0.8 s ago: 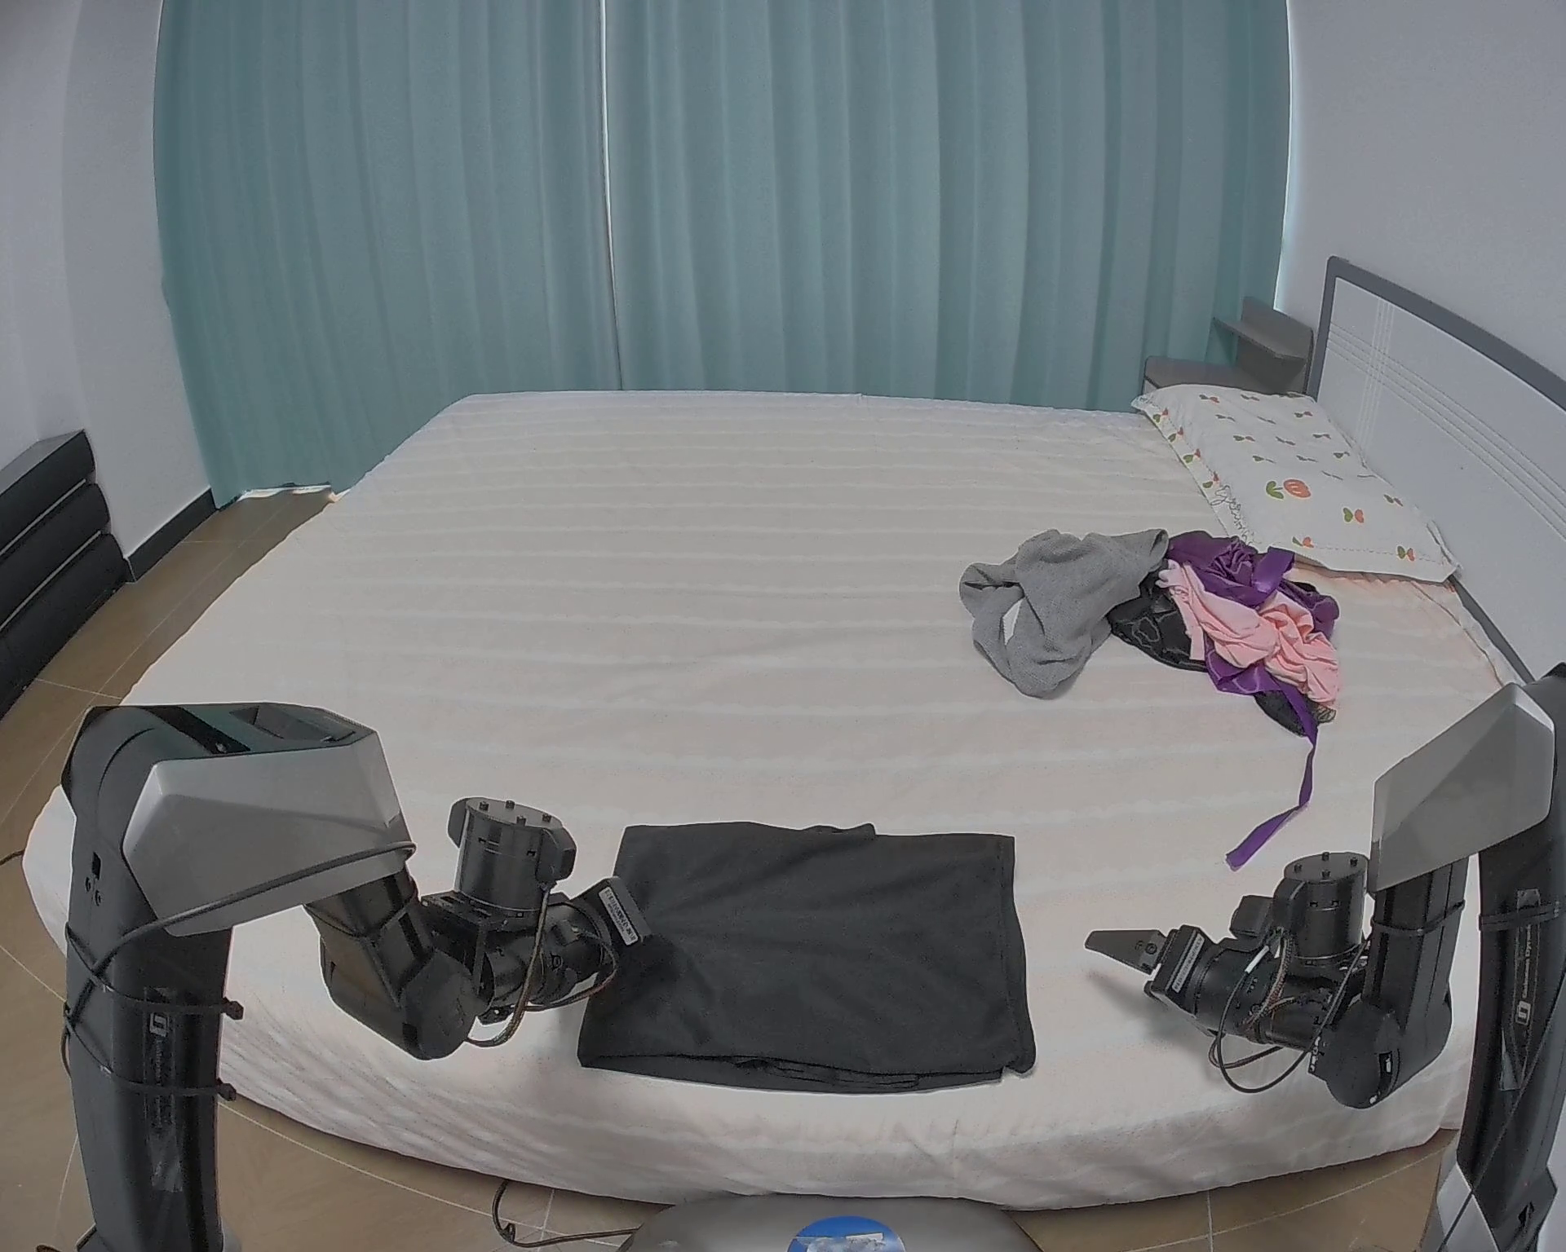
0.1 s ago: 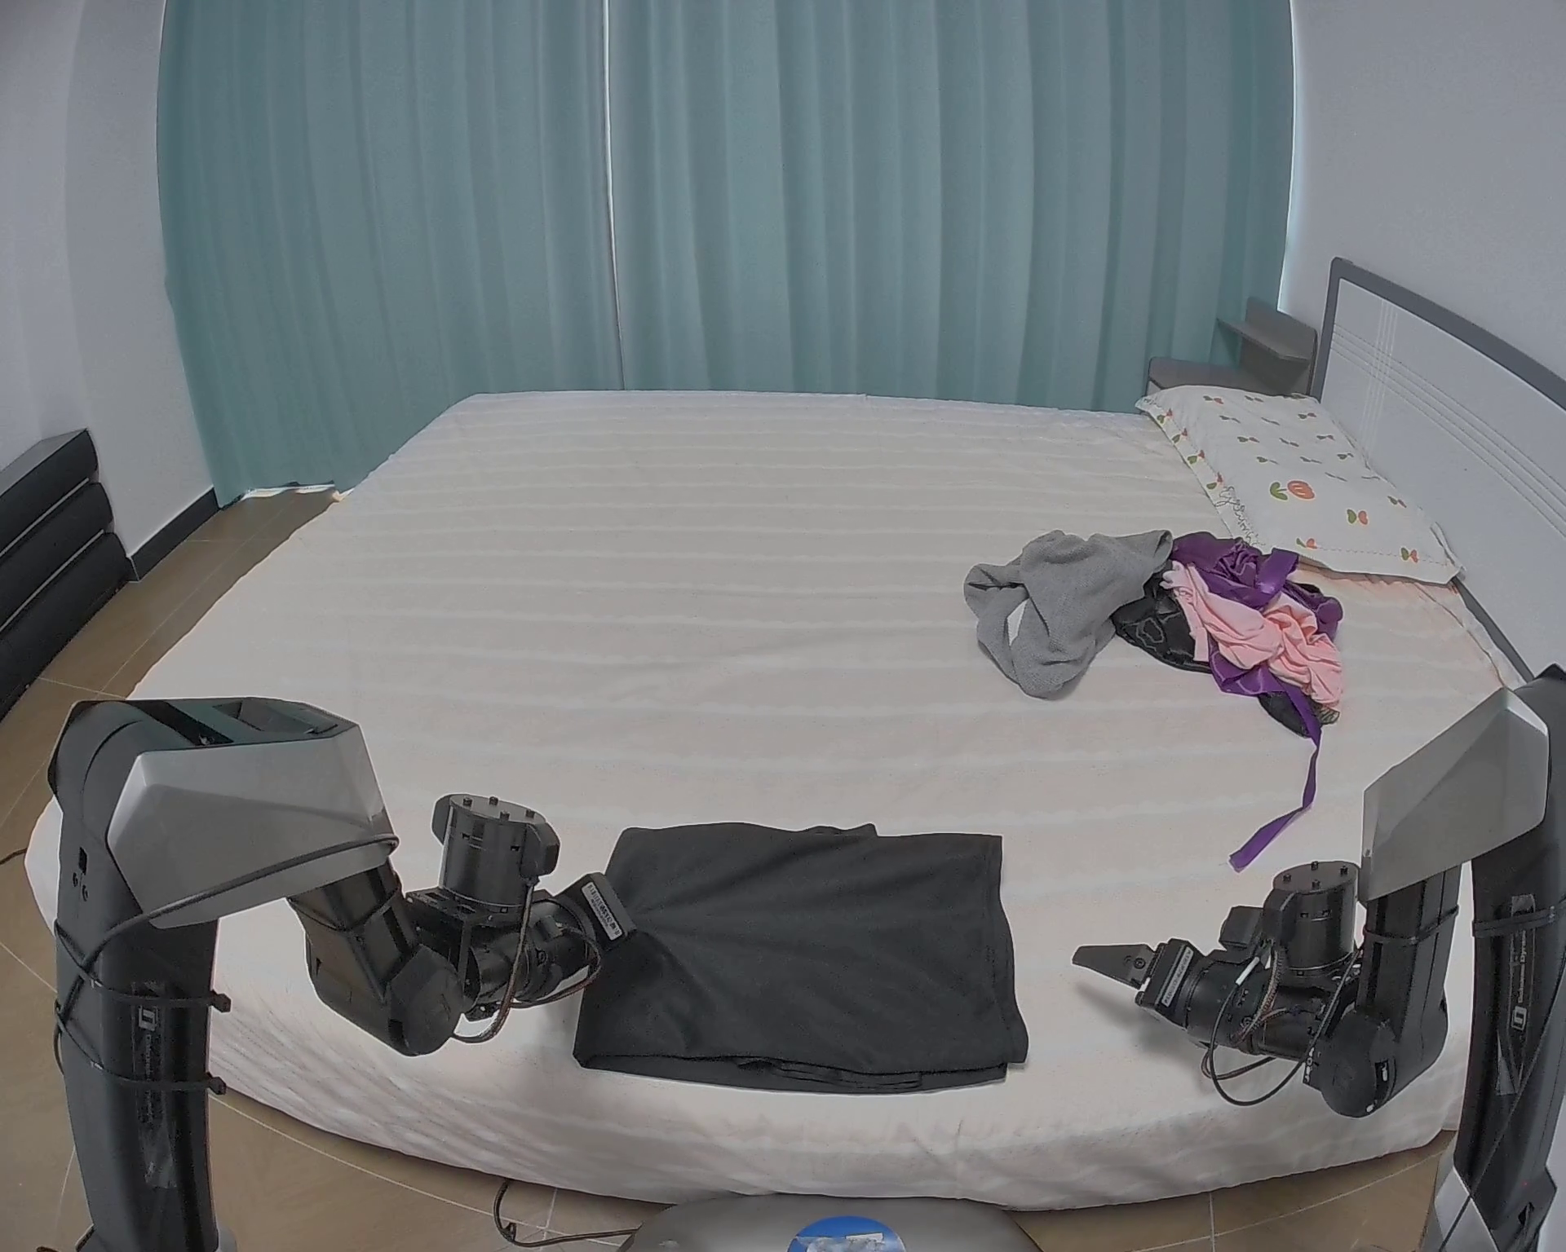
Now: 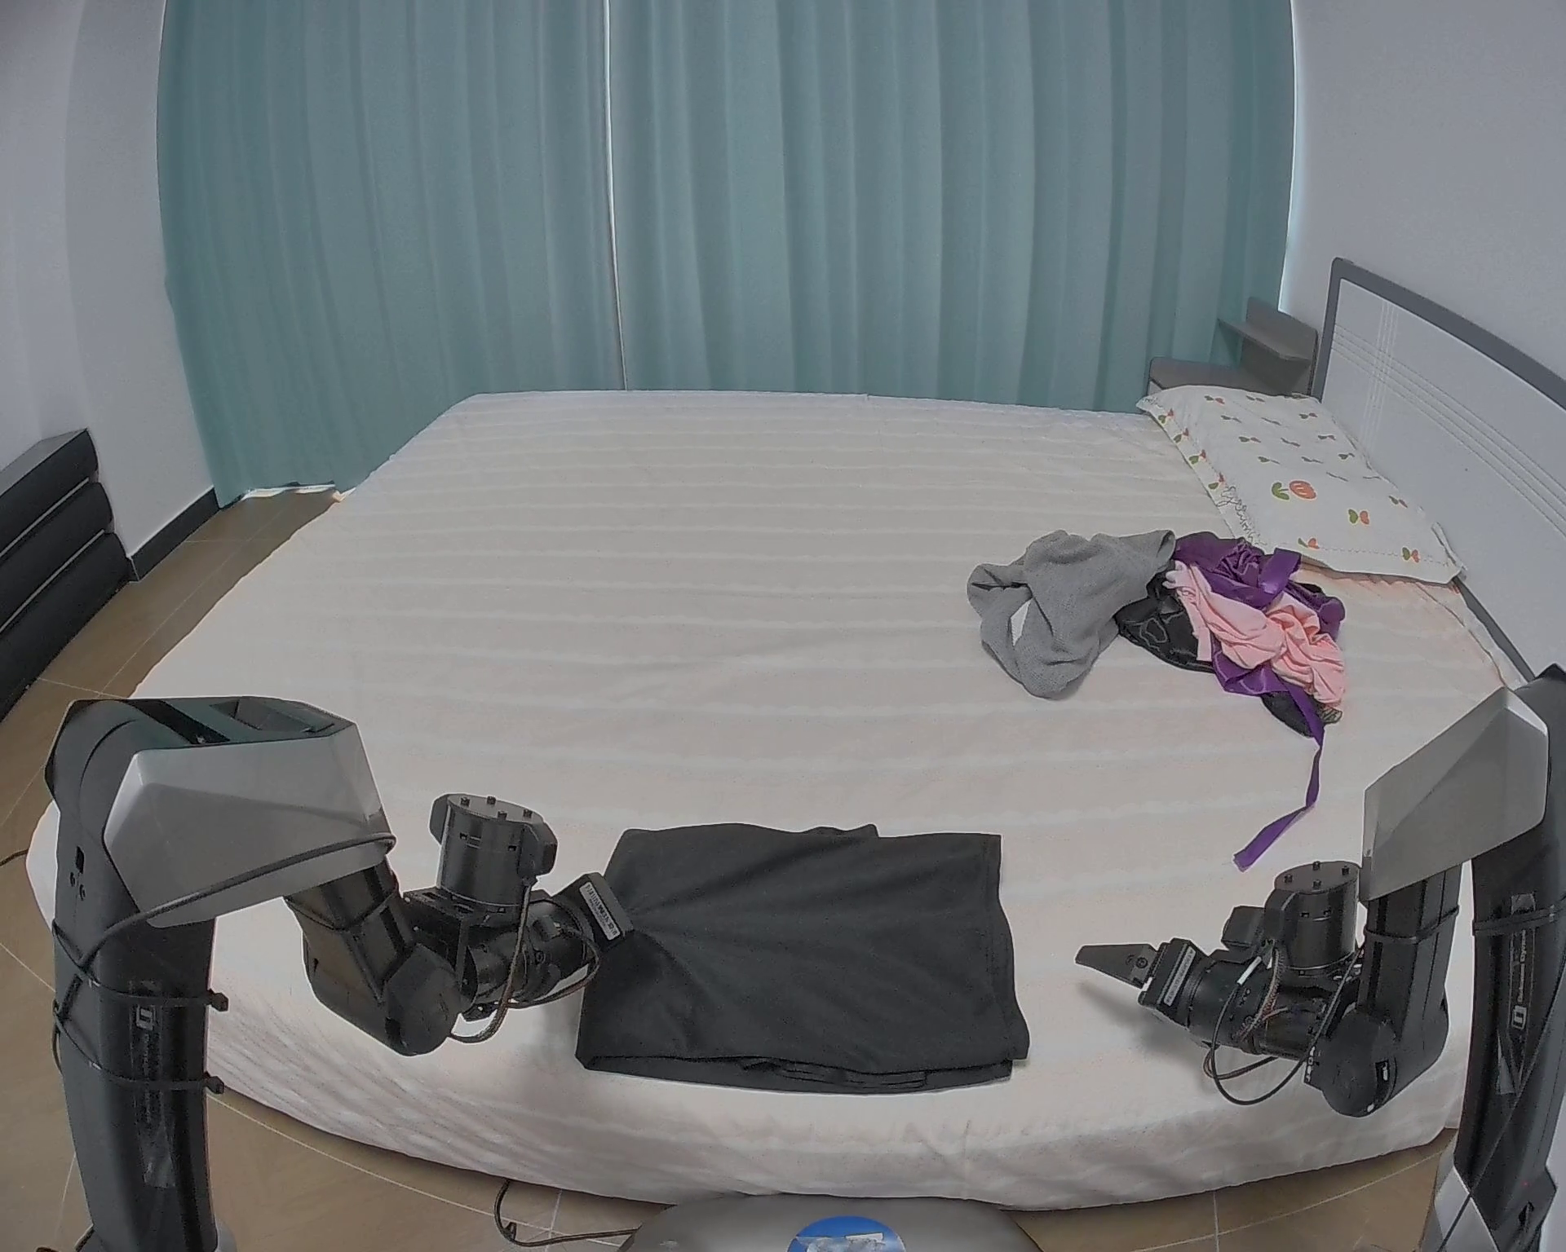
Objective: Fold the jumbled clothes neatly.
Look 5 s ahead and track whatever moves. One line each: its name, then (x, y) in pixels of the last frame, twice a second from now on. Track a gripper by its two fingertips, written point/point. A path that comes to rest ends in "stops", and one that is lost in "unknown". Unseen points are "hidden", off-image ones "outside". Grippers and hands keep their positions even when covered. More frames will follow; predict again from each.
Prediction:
folded black garment: (803, 956) (784, 953) (764, 949) (751, 945) (754, 947) (762, 955) stops
robot's left gripper: (610, 922)/(616, 918) (590, 917)/(595, 914) (569, 908)/(574, 904) (554, 900)/(559, 896) (560, 910)/(565, 906) (574, 920)/(580, 917) (552, 933)/(599, 899) (525, 931)/(602, 868) (484, 904)/(543, 823) (427, 888)/(483, 800) (299, 812)/(366, 730)
robot's right gripper: (1081, 960)/(1140, 1003) (1078, 963)/(1138, 1006) (1077, 961)/(1137, 1003) (1080, 937)/(1138, 981) (1037, 935)/(1100, 974) (1017, 941)/(1082, 977) (1015, 942)/(1080, 978) (1010, 947)/(1076, 982) (1020, 941)/(1088, 977) (1056, 912)/(1130, 950) (1215, 790)/(1285, 828)

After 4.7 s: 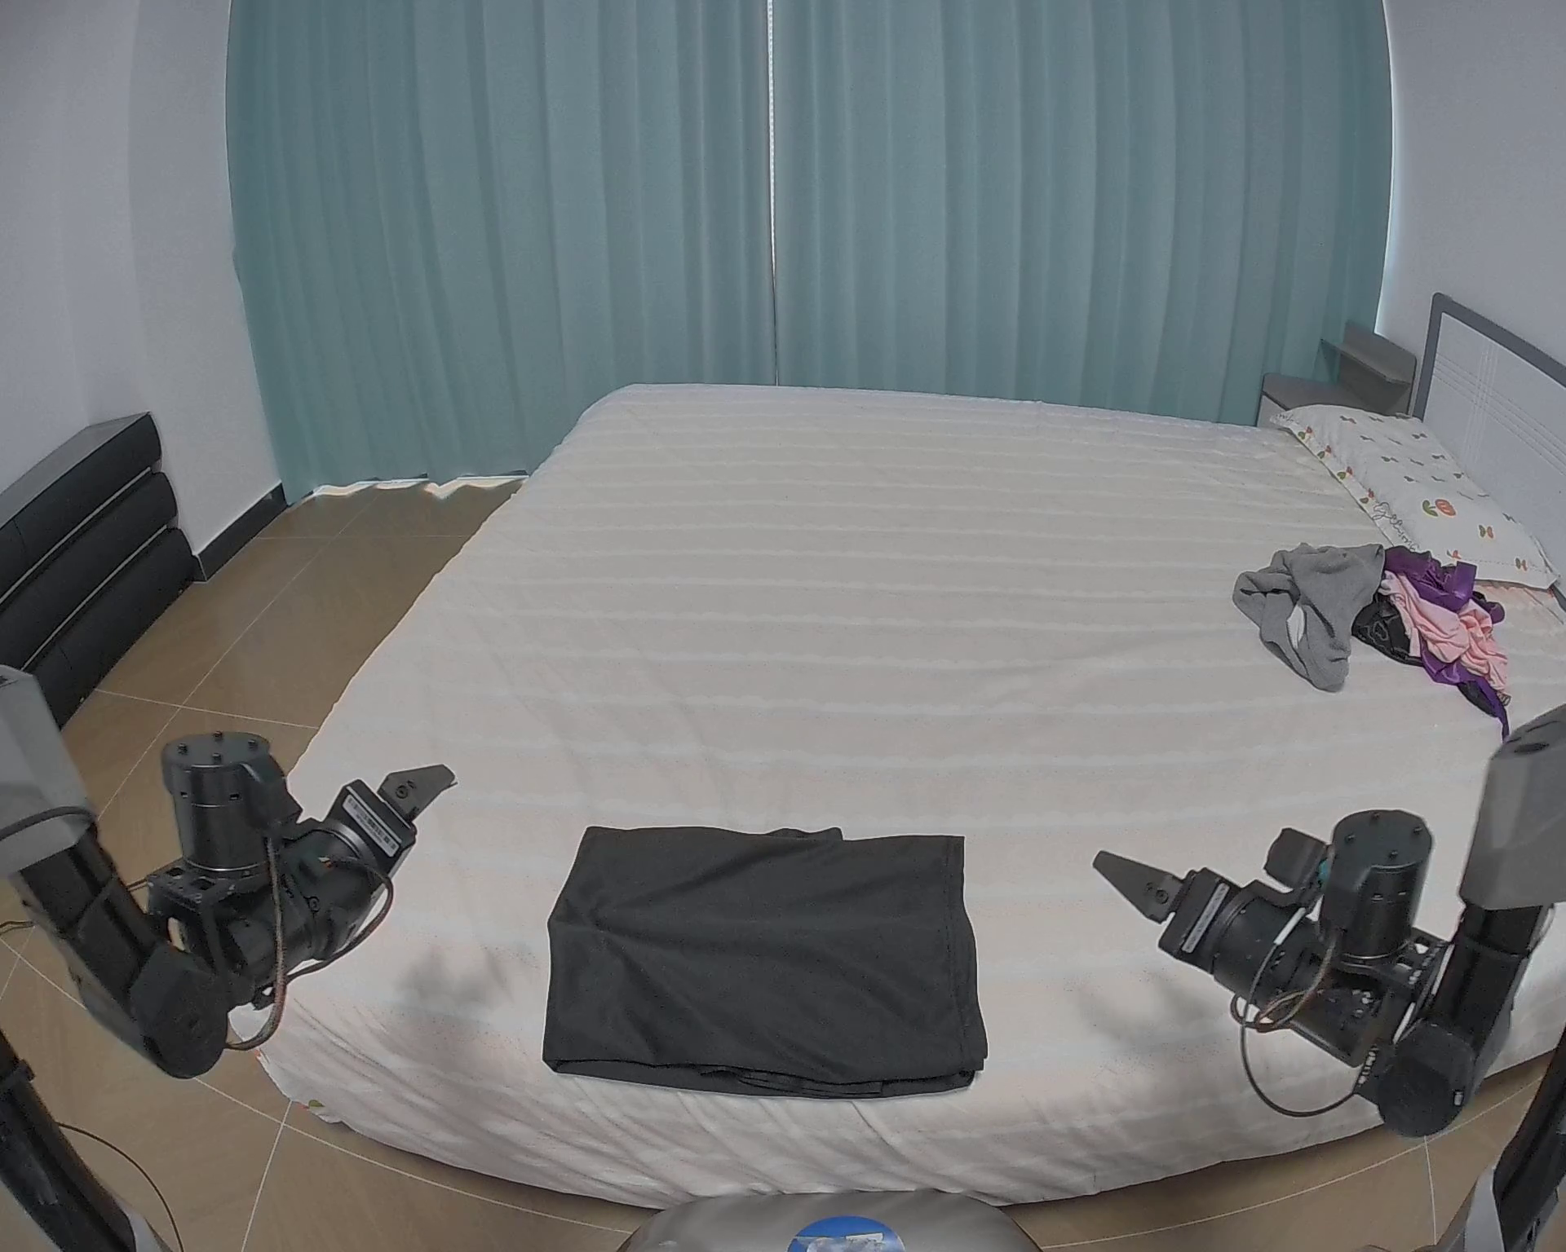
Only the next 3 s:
robot's left gripper: (389, 870)/(448, 782) (234, 793)/(305, 720) (32, 803)/(113, 789) outside/(10, 919) outside/(32, 984) (6, 985)/(113, 1042) (83, 1045)/(198, 1114)
robot's right gripper: (1101, 866)/(1176, 906) (1291, 800)/(1363, 820) (1459, 911)/(1537, 887) (1560, 1000)/outside outside outside (1465, 1059)/(1550, 1000)

